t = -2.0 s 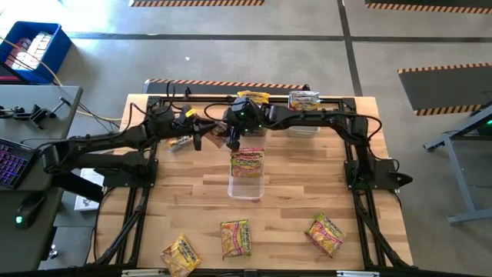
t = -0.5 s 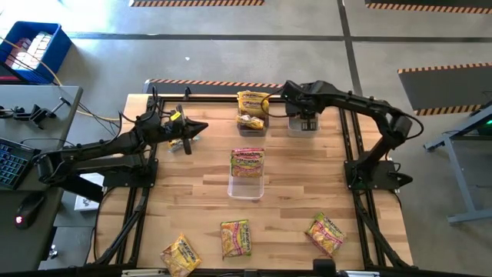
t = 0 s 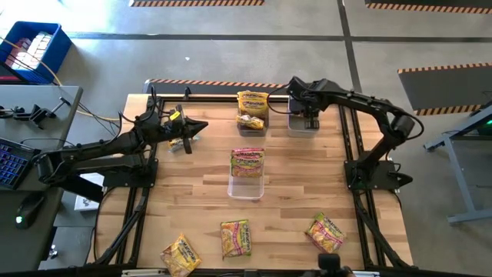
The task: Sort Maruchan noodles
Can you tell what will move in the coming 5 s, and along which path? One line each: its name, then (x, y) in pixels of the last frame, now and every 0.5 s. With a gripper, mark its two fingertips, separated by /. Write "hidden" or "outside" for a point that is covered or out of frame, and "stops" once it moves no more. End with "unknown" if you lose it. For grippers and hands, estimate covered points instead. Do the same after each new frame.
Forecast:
robot's left gripper: (208, 123)/(208, 123) (208, 123)/(208, 123) (208, 124)/(208, 124) (208, 124)/(208, 124) (208, 124)/(208, 124) (208, 124)/(208, 124) (212, 132)/(212, 132) (221, 160)/(221, 160) (219, 190)/(219, 192) (224, 215)/(222, 224) (238, 216)/(237, 225)
robot's right gripper: (309, 111)/(309, 108) (310, 112)/(309, 110) (306, 115)/(306, 112) (305, 117)/(305, 108) (311, 124)/(312, 119) (302, 117)/(303, 116) (303, 111)/(303, 111) (286, 129)/(286, 129) (284, 138)/(284, 138) (282, 145)/(282, 145) (281, 146)/(281, 146)

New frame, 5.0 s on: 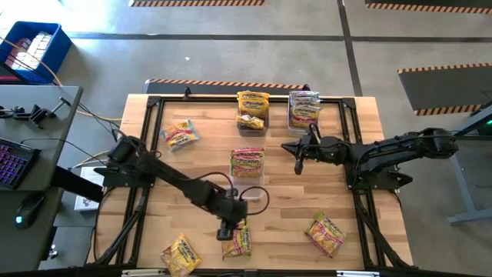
green and pink noodle packet: (236, 239) (236, 239) (236, 239) (237, 237) (237, 236) (243, 239) stops
robot's left gripper: (238, 216)/(237, 225) (240, 217)/(239, 225) (242, 218)/(241, 224) (238, 212)/(238, 217) (219, 224)/(220, 234) (220, 232)/(222, 241) (224, 240)/(224, 245) (224, 244)/(224, 245) (223, 232)/(223, 232) (229, 226)/(230, 233) (232, 225)/(233, 232)
robot's right gripper: (281, 146)/(281, 146) (281, 146)/(281, 146) (281, 145)/(281, 145) (281, 145)/(281, 145) (281, 145)/(281, 145) (280, 148)/(280, 148) (280, 154)/(280, 154) (279, 177)/(279, 177) (265, 220)/(267, 211) (258, 236)/(261, 225) (253, 235)/(256, 227)

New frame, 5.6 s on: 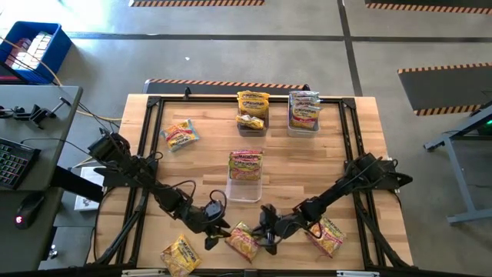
robot's left gripper: (230, 227)/(231, 235) (230, 230)/(231, 237) (236, 232)/(237, 239) (238, 233)/(238, 233) (239, 232)/(239, 232) (238, 231)/(238, 231) stops
robot's right gripper: (252, 234)/(252, 233) (246, 237)/(246, 237) (244, 237)/(244, 237) (261, 227)/(261, 227) (268, 222)/(268, 222) (260, 226)/(260, 226) (255, 231)/(255, 227) (262, 236)/(262, 222) (267, 237)/(268, 223) (255, 248)/(257, 234) (245, 246)/(248, 234)

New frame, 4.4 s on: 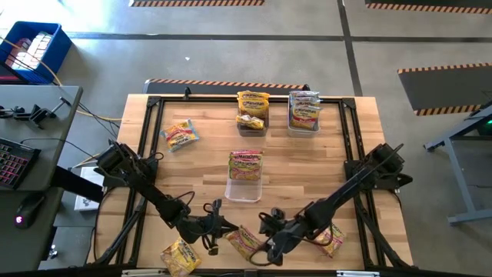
green and pink noodle packet: (246, 242) (242, 241) (240, 242) (237, 242) (238, 221) (246, 168) (246, 167) (247, 166) stops
clear container with pink noodle packets: (244, 177) (244, 177) (244, 177) (244, 177) (245, 172) (245, 159) (246, 159) (247, 159) (248, 160) stops
robot's left gripper: (238, 229)/(238, 229) (239, 228)/(239, 228) (238, 228)/(238, 228) (234, 230)/(233, 235) (223, 221)/(223, 224) (226, 210)/(226, 210) (231, 206)/(231, 206) (231, 206)/(231, 206) (231, 206)/(231, 206) (231, 209)/(231, 209) (231, 210)/(231, 210)
robot's right gripper: (257, 247)/(259, 233) (246, 247)/(249, 234) (243, 246)/(246, 237) (241, 244)/(242, 241) (243, 223)/(243, 221) (245, 175)/(245, 174) (248, 168)/(248, 167) (246, 156)/(246, 155) (250, 154)/(250, 153) (252, 159)/(252, 158) (249, 151)/(249, 149)

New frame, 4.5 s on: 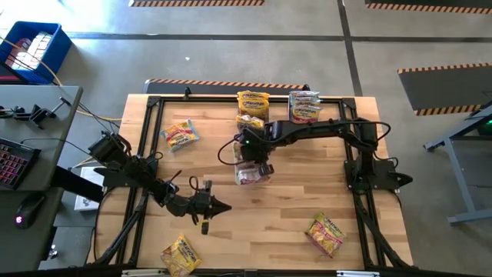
robot's right gripper: (252, 159)/(252, 158) (249, 151)/(249, 149) (249, 142)/(249, 136) (250, 141)/(250, 134) (258, 168)/(258, 161) (261, 172)/(261, 165) (261, 175)/(261, 168) (261, 173)/(261, 166) (261, 176)/(261, 171) (259, 176)/(259, 176) (255, 172)/(255, 164)

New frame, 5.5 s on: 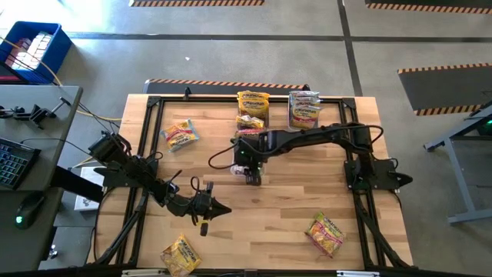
robot's left gripper: (231, 211)/(231, 212) (231, 212)/(231, 212) (231, 212)/(231, 212) (231, 212)/(231, 212) (231, 211)/(231, 211) (234, 204)/(234, 207) (228, 200)/(227, 206) (227, 199)/(227, 204) (227, 186)/(228, 193) (226, 188)/(227, 194) (228, 186)/(228, 189)

